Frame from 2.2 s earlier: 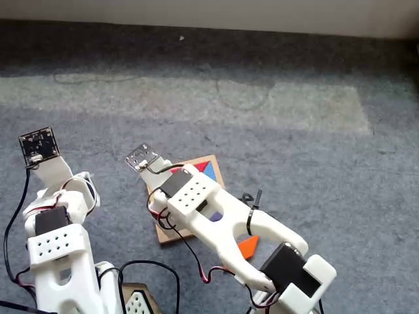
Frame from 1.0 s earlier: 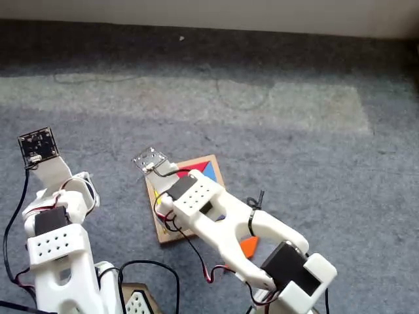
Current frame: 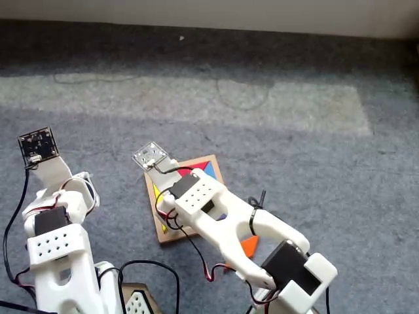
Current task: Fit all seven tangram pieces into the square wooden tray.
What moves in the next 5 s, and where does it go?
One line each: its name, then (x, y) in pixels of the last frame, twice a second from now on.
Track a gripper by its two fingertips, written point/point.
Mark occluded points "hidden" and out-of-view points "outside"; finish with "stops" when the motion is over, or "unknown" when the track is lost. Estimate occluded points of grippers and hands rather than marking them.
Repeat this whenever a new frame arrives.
right gripper: (183, 217)/(194, 205) (183, 218)/(195, 207) (181, 220)/(196, 206) (188, 228)/(201, 214) (195, 235)/(205, 222) (192, 235)/(200, 225) (186, 234)/(193, 227) (185, 232)/(191, 226) (184, 228)/(189, 224) stops

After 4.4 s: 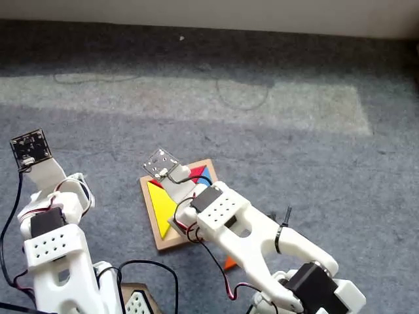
right gripper: (183, 226)/(188, 222) (183, 225)/(188, 221) (183, 225)/(188, 221) (183, 224)/(188, 220) (203, 211)/(208, 207) (223, 221)/(228, 217) (234, 251)/(239, 244) (235, 263)/(240, 249) (238, 264)/(241, 248) (239, 264)/(242, 247) (232, 254)/(237, 240)

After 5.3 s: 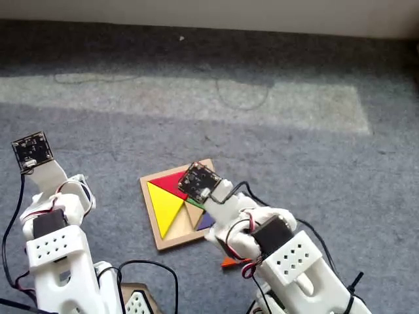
small tan triangle: (194, 214) hidden hidden hidden hidden hidden (174, 228) (174, 228) (174, 228) (175, 225) (176, 222)
left gripper: (85, 191)/(90, 189) (85, 191)/(90, 189) (85, 191)/(90, 189) (85, 191)/(90, 189) (85, 191)/(90, 189) (85, 191)/(90, 189) (90, 189)/(95, 188) (145, 200)/(151, 201) (161, 221)/(166, 223) (168, 225)/(172, 228) (168, 218)/(173, 221)
right gripper: (221, 241)/(228, 231) (190, 226)/(195, 220) (185, 228)/(189, 223) (179, 227)/(184, 223) (173, 224)/(177, 220) (165, 217)/(170, 213) (208, 182)/(213, 179) (264, 165)/(269, 165) (270, 163)/(275, 163) stops

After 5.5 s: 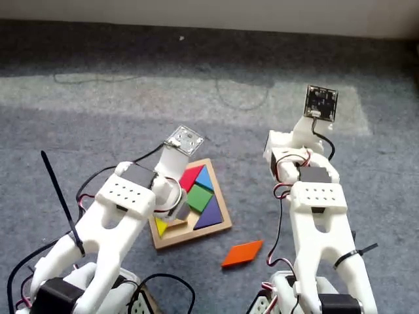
square wooden tray: (184, 203) (184, 203) (176, 194) (172, 188) (172, 187) (169, 184) (165, 181) (162, 178) (162, 177) (161, 176) (159, 173)
large red triangle: (178, 181) (178, 181) (173, 172) (171, 166) (171, 166) (169, 163) (166, 160) (164, 157) (164, 156) (164, 155) (163, 152)
large yellow triangle: (163, 206) (163, 206) (155, 195) (151, 187) (151, 186) (148, 183) (144, 179) (141, 175) (141, 174) (140, 173) (139, 168)
small blue triangle: (204, 179) (204, 179) (198, 172) (196, 169) (196, 168) (194, 166) (191, 164) (188, 162) (188, 160) stops
green square: (198, 198) (198, 198) (190, 189) (188, 185) (187, 184) (184, 182) (181, 179) (178, 176) (177, 175) (176, 175) (173, 173)
purple triangle: (210, 216) (210, 216) (200, 208) (195, 204) (195, 203) (191, 201) (186, 198) (182, 196) (181, 195) (181, 195) (176, 193)
small tan triangle: (177, 218) hidden hidden (164, 199) hidden hidden hidden hidden (151, 180) stops
left gripper: (168, 211)/(173, 213) (168, 219)/(172, 222) (158, 210)/(163, 213) (145, 190)/(150, 192) (153, 198)/(157, 201) (153, 199)/(158, 202) (151, 197)/(156, 200) (146, 194)/(151, 198) (135, 191)/(140, 193) (142, 193)/(147, 196) (139, 186)/(144, 189)

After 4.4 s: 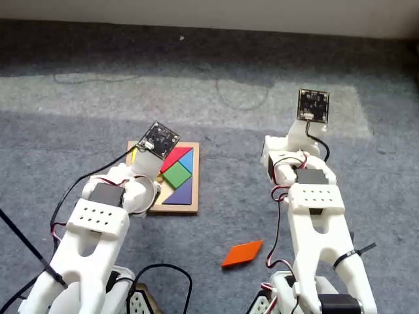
square wooden tray: (162, 177) (160, 173) (157, 170) stops
large yellow triangle: (141, 174) (139, 169) (137, 165) (137, 163) (137, 163) hidden hidden hidden (137, 163) stops
green square: (177, 175) (174, 173) (171, 171) stops
purple triangle: (181, 195) (177, 193) (173, 191) stops
left gripper: (143, 194)/(147, 198) (140, 187)/(145, 190) (137, 181)/(142, 183) (134, 182)/(139, 183) (136, 183)/(141, 185) (143, 176)/(148, 178) (160, 191)/(166, 195) (185, 218)/(192, 227) (208, 243)/(217, 258) (223, 247)/(230, 265) (236, 246)/(243, 262)
right gripper: (270, 166)/(275, 166) (270, 166)/(275, 166) (270, 166)/(275, 166) (268, 166)/(274, 166) (267, 166)/(272, 167) (267, 166)/(272, 167) (275, 165)/(280, 166) (287, 163)/(292, 165) (297, 162)/(302, 164) stops

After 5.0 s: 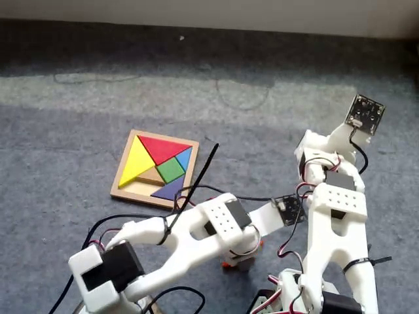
square wooden tray: (156, 169) (156, 169) (156, 169) (156, 169) (156, 169) (156, 169) (156, 169) (158, 170) (162, 171) (168, 176) (173, 180)
large red triangle: (162, 148) (162, 148) (162, 148) (162, 148) (162, 148) (162, 148) (162, 148) (164, 150) (167, 152) (173, 155) (179, 159)
large yellow triangle: (137, 163) (137, 163) (137, 163) (137, 163) (137, 163) (137, 163) (137, 163) (139, 164) (142, 166) (148, 170) (153, 173)
small blue triangle: (185, 158) (185, 158) hidden hidden (185, 158) (185, 158) (185, 158) (187, 159) (190, 161) (196, 165) (202, 169)
green square: (170, 170) (170, 170) hidden hidden (170, 170) (170, 170) (170, 170) (172, 171) (175, 173) (182, 177) (188, 181)
purple triangle: (172, 190) (172, 190) (172, 190) (172, 190) (172, 190) (172, 190) (172, 190) (173, 191) (177, 193) (183, 198) (189, 201)
small tan triangle: (151, 175) (151, 175) hidden hidden hidden (151, 175) (151, 175) (153, 176) (156, 178) (163, 182) (169, 186)
orange parallelogram: (242, 253) hidden hidden hidden (140, 188) (141, 187) (141, 186) (143, 187) (147, 189) (153, 193) (159, 197)
left gripper: (236, 246)/(243, 262) (220, 235)/(226, 250) (178, 206)/(187, 219) (142, 185)/(148, 198) (136, 180)/(139, 196) (130, 177)/(135, 199) (120, 168)/(132, 186) (121, 163)/(133, 174) (126, 162)/(136, 169) (133, 161)/(141, 165) (135, 167)/(143, 171)
right gripper: (300, 162)/(305, 164) (300, 162)/(305, 164) (300, 162)/(305, 164) (300, 162)/(305, 164) (294, 161)/(300, 163) (291, 160)/(296, 162) stops

